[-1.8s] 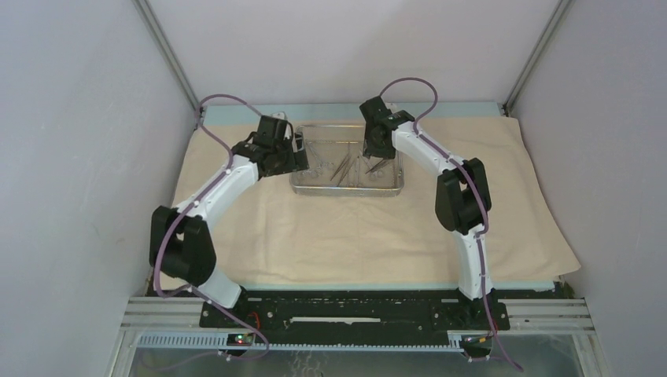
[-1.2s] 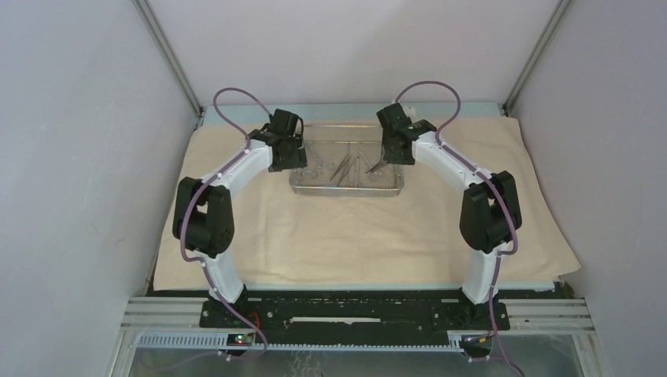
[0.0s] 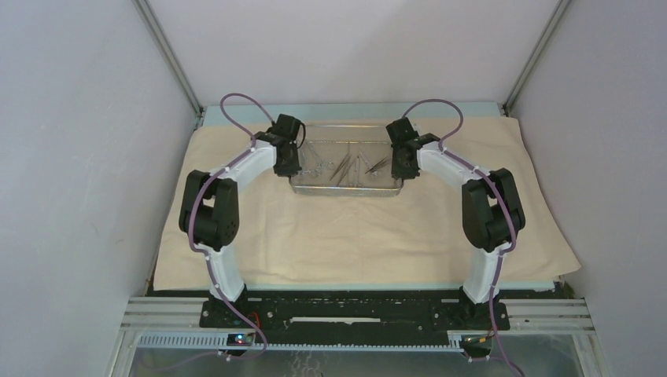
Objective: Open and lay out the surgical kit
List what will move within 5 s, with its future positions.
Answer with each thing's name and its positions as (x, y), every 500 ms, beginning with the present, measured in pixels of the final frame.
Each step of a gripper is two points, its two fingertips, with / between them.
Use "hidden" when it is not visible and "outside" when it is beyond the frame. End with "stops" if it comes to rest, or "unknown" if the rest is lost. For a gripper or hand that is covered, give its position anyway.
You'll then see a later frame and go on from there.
small steel tweezers: (377, 166) (377, 169) (377, 172) (378, 175) (379, 177) (379, 178) (379, 178) (379, 178) (379, 178) (377, 179) (373, 182)
robot's left gripper: (290, 175)/(292, 175) (289, 178)/(290, 178) (289, 185)/(290, 185) (290, 188)/(291, 188) (291, 190)/(292, 190) (288, 191)/(298, 190) (277, 178)/(302, 175) (271, 175)/(301, 172) (266, 183)/(296, 180) stops
robot's right gripper: (399, 178)/(402, 178) (401, 178)/(401, 178) (401, 185)/(401, 185) (404, 189)/(404, 189) (405, 192)/(405, 192) (396, 190)/(413, 191) (393, 169)/(419, 173) (368, 168)/(390, 172) (369, 174)/(382, 176) (370, 176)/(382, 178) (375, 178)/(379, 178)

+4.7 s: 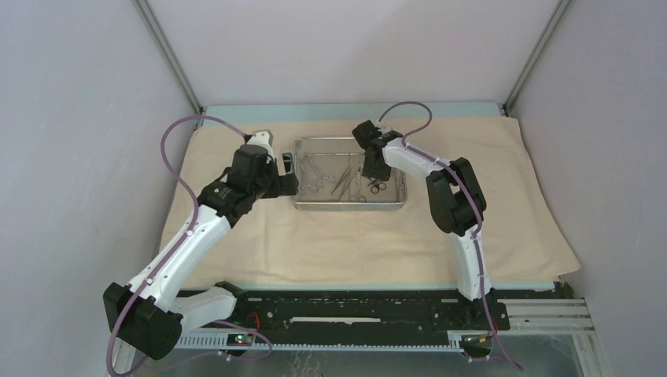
small steel tweezers: (377, 179) (371, 184) (366, 188) (368, 187) (371, 186) (374, 184) (375, 183) (371, 167) (357, 167) (345, 166) (338, 164)
robot's left gripper: (267, 183)/(296, 181) (266, 184)/(296, 181) (266, 184)/(296, 181) (266, 184)/(296, 182) (267, 184)/(296, 182) (267, 185)/(297, 183) (271, 185)/(300, 183) (286, 184)/(313, 180) (305, 184)/(324, 179) (325, 185)/(337, 181) (330, 184)/(338, 182)
robot's right gripper: (373, 177)/(382, 179) (372, 179)/(374, 179) (369, 186)/(379, 185) (376, 183)/(382, 183) (373, 183)/(378, 183) (376, 183)/(377, 183) (377, 181)/(377, 181) (372, 164)/(372, 164) (355, 163)/(355, 163) (339, 162)/(339, 162) (338, 163)/(338, 163)

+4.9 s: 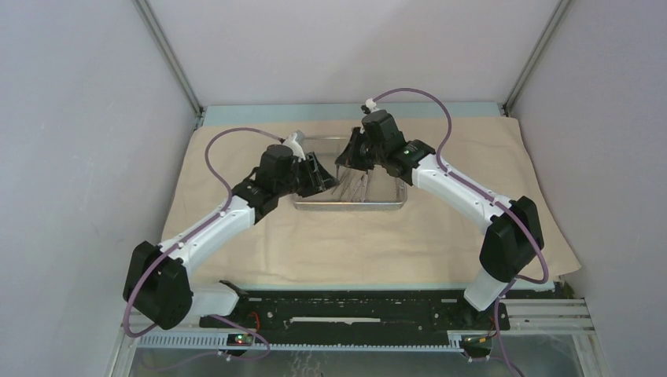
small steel tweezers: (338, 165) (338, 162) (337, 162) (337, 162) (342, 155) (344, 146) (344, 143) (345, 143) (345, 142) (351, 142) (385, 149)
robot's left gripper: (329, 184)/(338, 181) (332, 184)/(340, 181) (332, 182)/(338, 179) (338, 177)/(338, 177) (344, 172)/(344, 172) (349, 164)/(349, 164) (347, 160)/(347, 160) (347, 161)/(347, 161) (349, 162)/(349, 162) (353, 164)/(351, 164) (336, 175)/(347, 176)
robot's right gripper: (337, 163)/(337, 163) (338, 164)/(338, 164) (335, 166)/(335, 166) (333, 167)/(334, 167) (339, 160)/(357, 162) (358, 149)/(365, 148) (348, 152)/(352, 150) (342, 152)/(344, 151) (339, 153)/(340, 153) (342, 151)/(342, 151) (397, 136)/(397, 136)

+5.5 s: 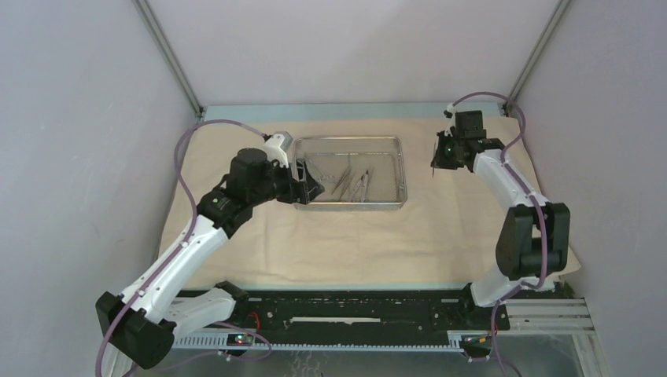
small steel tweezers: (435, 160) (430, 178) (430, 179) (429, 179) (428, 179) (428, 179) hidden hidden hidden hidden (428, 179)
robot's left gripper: (302, 184)/(323, 188) (291, 186)/(313, 188) stops
robot's right gripper: (434, 164)/(434, 164) (432, 182)/(432, 182) (430, 183)/(430, 183) (428, 184)/(433, 184) (422, 172)/(436, 172) (383, 147)/(389, 147) (374, 160)/(379, 160) (373, 161)/(376, 162) stops

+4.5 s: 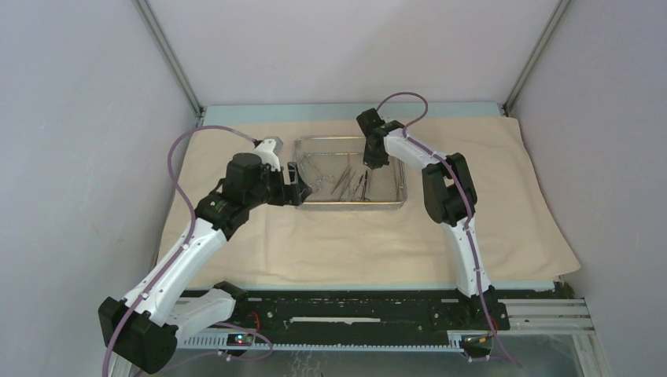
slim steel scalpel handle: (369, 182) (371, 175) (380, 160) (430, 161) (442, 173) (440, 179) stops
robot's right gripper: (373, 168)/(373, 168) (373, 164)/(373, 164) (379, 140)/(379, 140) (436, 144)/(436, 144) (443, 157)/(443, 157) (442, 165)/(442, 165) stops

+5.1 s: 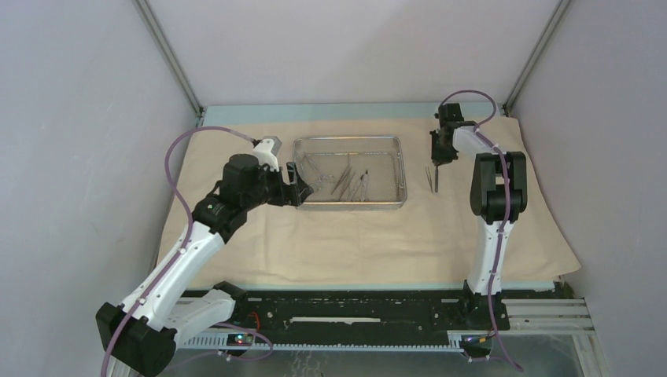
slim steel scalpel handle: (437, 178) (437, 175) (417, 166) (361, 156) (323, 151) (313, 152) (312, 151) (309, 156) (307, 163) stops
robot's left gripper: (289, 186)/(311, 188) (290, 187)/(312, 189) (300, 185)/(320, 185) (319, 177)/(333, 175) (326, 175)/(336, 173) (330, 172)/(333, 171) (330, 170)/(330, 170) (327, 177)/(327, 177) (319, 182)/(320, 182) stops
robot's right gripper: (438, 164)/(439, 164) (439, 163)/(439, 163) (440, 136)/(440, 136) (365, 134)/(365, 134) (322, 129)/(322, 129) (311, 132)/(311, 132) (310, 130)/(310, 130) (313, 134)/(316, 136) (311, 134)/(316, 135) (314, 149)/(318, 150) (312, 149)/(317, 149)

